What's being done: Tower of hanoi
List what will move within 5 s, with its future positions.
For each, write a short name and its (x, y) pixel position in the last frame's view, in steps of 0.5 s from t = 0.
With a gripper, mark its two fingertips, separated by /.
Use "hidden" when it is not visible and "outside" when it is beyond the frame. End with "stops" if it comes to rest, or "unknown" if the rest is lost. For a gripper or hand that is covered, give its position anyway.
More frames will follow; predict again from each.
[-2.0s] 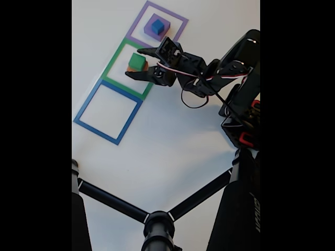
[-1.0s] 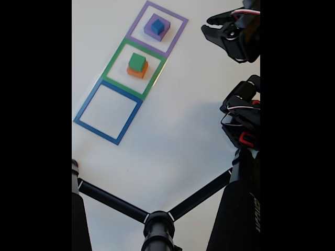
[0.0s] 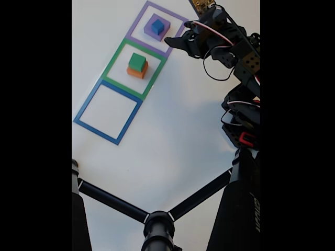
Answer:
small blue cube: (158, 27) (158, 27) (158, 27) (158, 27) (158, 27) (158, 27) (157, 25) (155, 22) (161, 15) (176, 25) (166, 40)
black robot gripper: (184, 24)/(165, 40) (173, 17)/(152, 35) (170, 16)/(150, 33) (167, 17)/(149, 33) (165, 19)/(149, 32) (162, 20)/(148, 31) (160, 19)/(148, 29) (158, 16)/(149, 25) (164, 10)/(155, 20) (178, 17)/(169, 32) (168, 32)/(159, 47)

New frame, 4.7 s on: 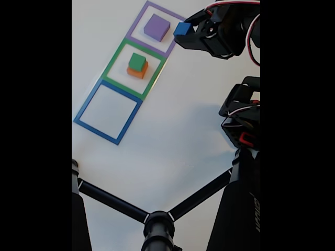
small blue cube: (183, 30) (155, 47) (133, 60) (134, 57) (134, 56) (136, 57) stops
black robot gripper: (185, 22)/(175, 38) (157, 39)/(148, 53) (134, 52)/(127, 65) (135, 50)/(128, 62) (135, 49)/(128, 61) (137, 50)/(129, 63) (137, 47)/(127, 65) (144, 38)/(135, 54) (183, 25)/(179, 31) (221, 17)/(211, 25) (210, 15)/(192, 28)

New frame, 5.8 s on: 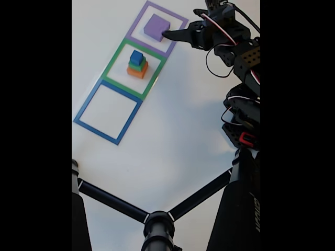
large purple block: (157, 28) (157, 28) (157, 28) (157, 28) (157, 28) (157, 28) (157, 28) (157, 27) (158, 25) (156, 17) (159, 8)
black robot gripper: (194, 11)/(162, 34) (186, 13)/(154, 42) (179, 16)/(149, 45) (174, 15)/(146, 43) (171, 17)/(143, 45) (167, 18)/(141, 47) (166, 18)/(141, 43) (166, 18)/(146, 35) (166, 17)/(148, 32) (166, 10)/(146, 25) (169, 3)/(151, 17)

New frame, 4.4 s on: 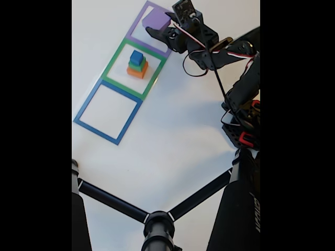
large purple block: (157, 21) (156, 3) (171, 29) (177, 55) (141, 81) (116, 96) (107, 102) (107, 105) (108, 108) stops
black robot gripper: (165, 13)/(146, 29) (166, 0)/(148, 11) (178, 16)/(163, 42) (180, 35)/(169, 72) (142, 65)/(135, 95) (117, 81)/(112, 109) (107, 88)/(103, 114) (107, 92)/(104, 118) (108, 94)/(105, 121) (108, 92)/(106, 124) (105, 78)/(100, 104)

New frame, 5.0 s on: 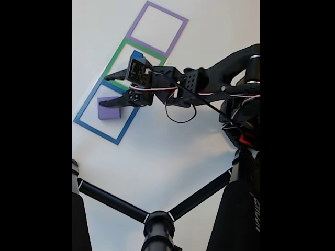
black robot gripper: (105, 78)/(100, 104) (124, 58)/(123, 65) (191, 36)/(188, 43) (185, 37)/(169, 63) (165, 38)/(149, 66) (145, 40)/(129, 68) (142, 45)/(128, 73) (138, 48)/(124, 75) (137, 49)/(126, 69) (137, 49)/(128, 63) (137, 49)/(129, 61)

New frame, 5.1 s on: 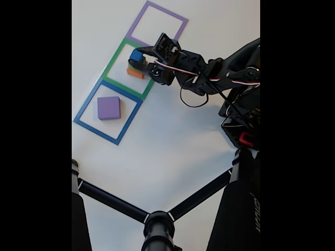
small blue cube: (136, 56) (135, 40) (133, 53) (131, 73) (126, 91) (112, 98) (107, 99) (110, 103) stops
black robot gripper: (137, 49)/(129, 61) (137, 32)/(128, 46) (134, 45)/(127, 59) (130, 65)/(125, 79) (124, 83)/(120, 97) (110, 90)/(106, 105) (105, 92)/(100, 106) (107, 96)/(105, 109) (107, 97)/(104, 120) (134, 71)/(131, 87) (161, 46)/(158, 54)

